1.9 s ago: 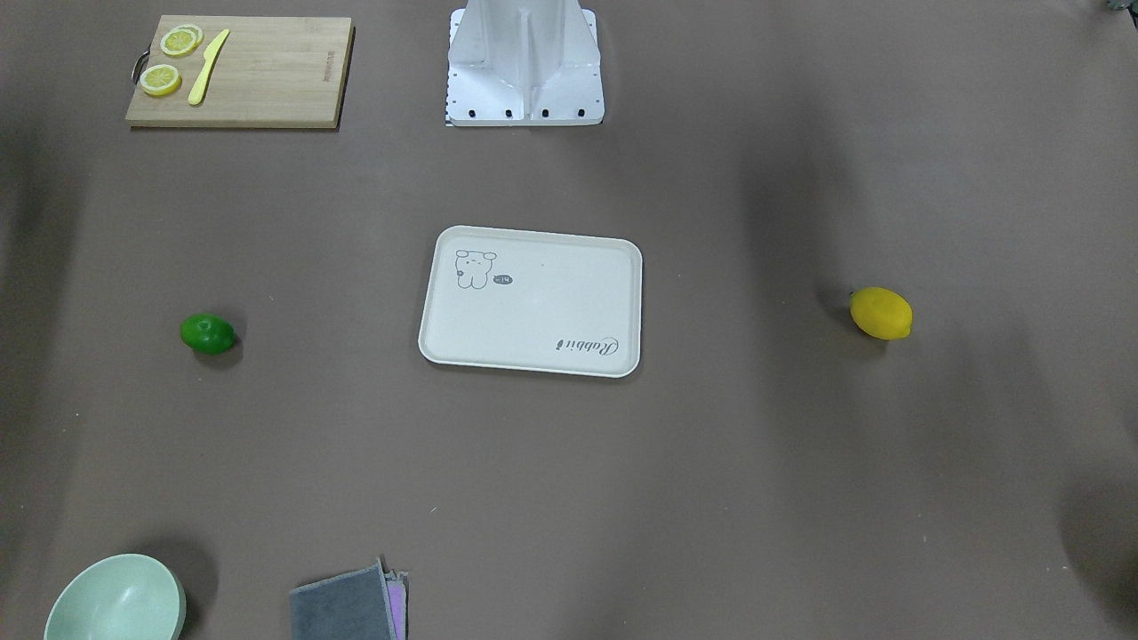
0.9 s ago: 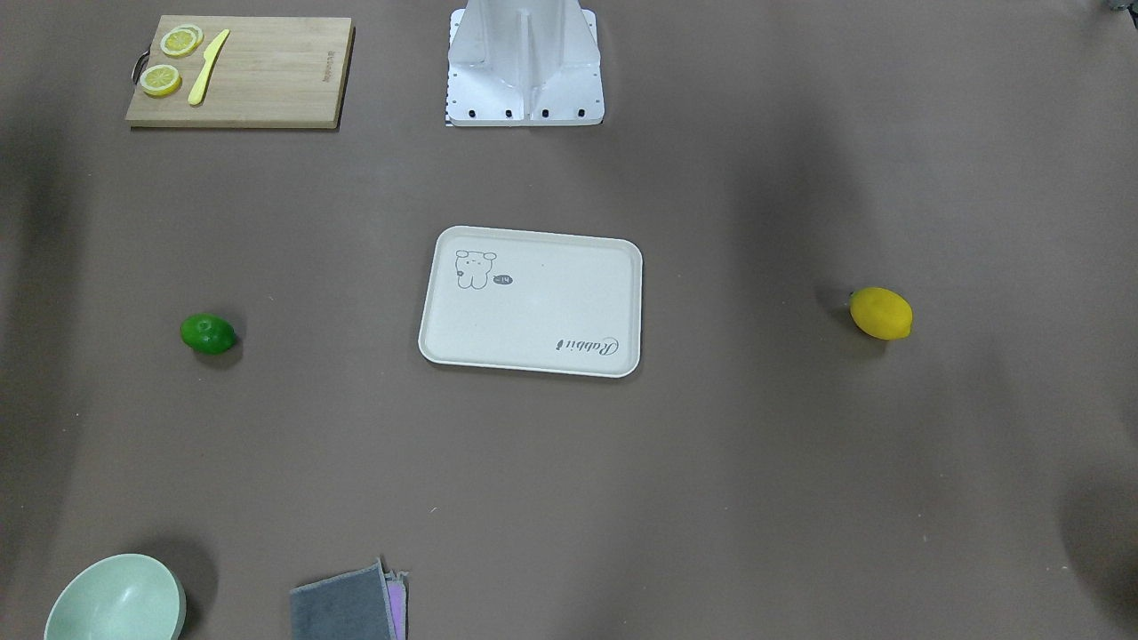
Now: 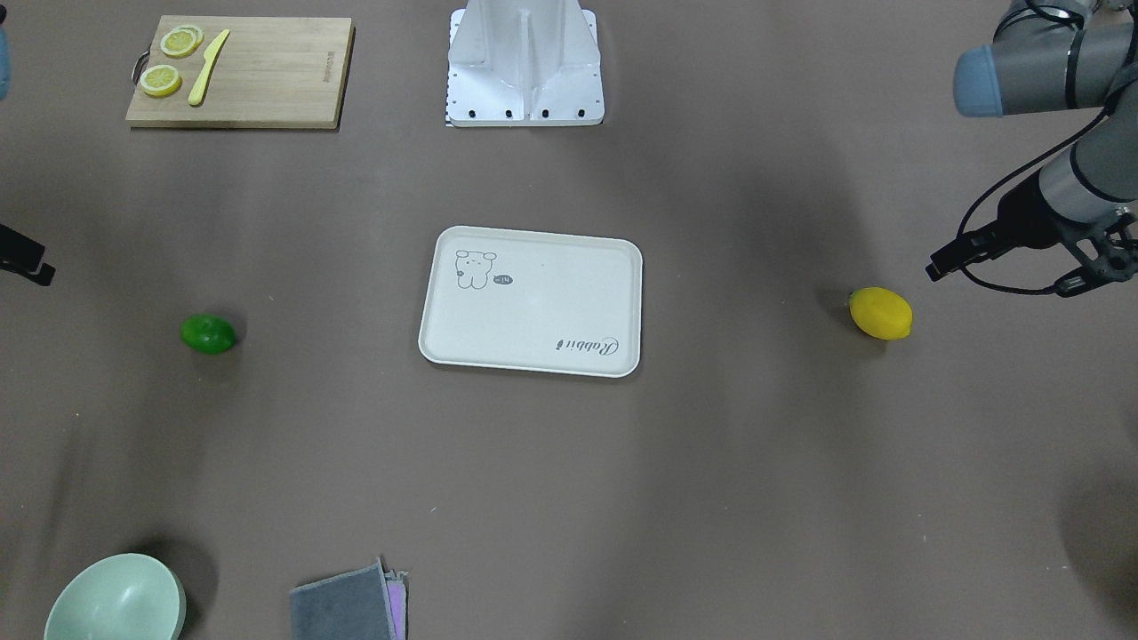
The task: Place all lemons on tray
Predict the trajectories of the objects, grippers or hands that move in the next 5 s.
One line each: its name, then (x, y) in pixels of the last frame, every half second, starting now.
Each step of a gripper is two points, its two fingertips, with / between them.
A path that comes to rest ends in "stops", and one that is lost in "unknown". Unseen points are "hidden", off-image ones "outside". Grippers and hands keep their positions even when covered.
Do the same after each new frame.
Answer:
green lime: (208, 334) (208, 334) (208, 334) (208, 334) (208, 334) (229, 338) (260, 344) (327, 330) (388, 320) (434, 321) (466, 322)
yellow lemon: (880, 313) (880, 313) (882, 312) (884, 311) (887, 310) (897, 305) (911, 298) (917, 279) (881, 255) (795, 230) (720, 214)
robot's left gripper: (986, 254)/(932, 274) (940, 278)/(895, 305) (914, 288)/(874, 319) (896, 288)/(859, 318) (889, 291)/(863, 311) (889, 288)/(860, 304) (923, 283)/(882, 289) (932, 253)/(886, 255) (922, 229)/(870, 234) (822, 215)/(769, 222) (723, 188)/(673, 199)
robot's right gripper: (37, 284)/outside (159, 308)/(85, 313) (212, 332)/(144, 341) (231, 334)/(164, 345) (235, 334)/(174, 344) (232, 338)/(184, 346) (274, 344)/(225, 354) (385, 320)/(336, 329) (463, 298)/(418, 312) (485, 303)/(442, 323) (474, 310)/(417, 335)

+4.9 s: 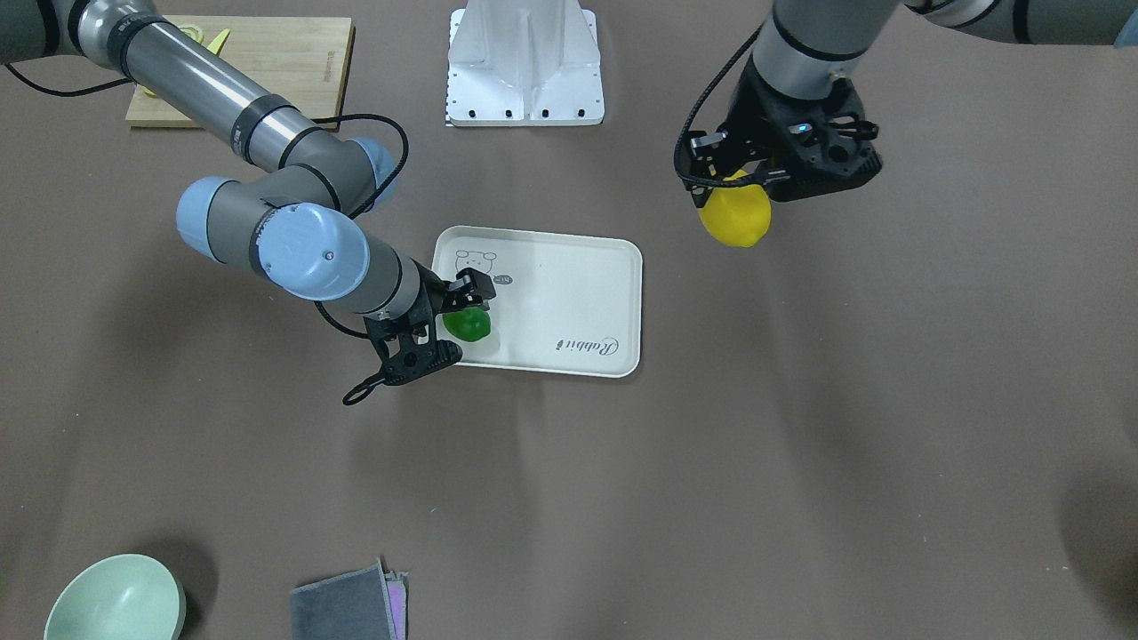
yellow lemon: (734, 212) (686, 220) (637, 229) (598, 244) (584, 274) (576, 292) stops
robot's left gripper: (753, 194)/(702, 204) (664, 184)/(617, 196) (622, 212)/(578, 221) (604, 259)/(562, 268) (596, 272)/(553, 281) (603, 267)/(543, 280) (684, 286)/(621, 298) (896, 316)/(829, 325) (1087, 304)/(1020, 310) outside/(1101, 271) outside/(1136, 209)
robot's right gripper: (482, 304)/(425, 329) (433, 333)/(372, 359) (345, 316)/(286, 349) (229, 285)/(170, 324) (73, 301)/(5, 330) outside outside outside outside stops

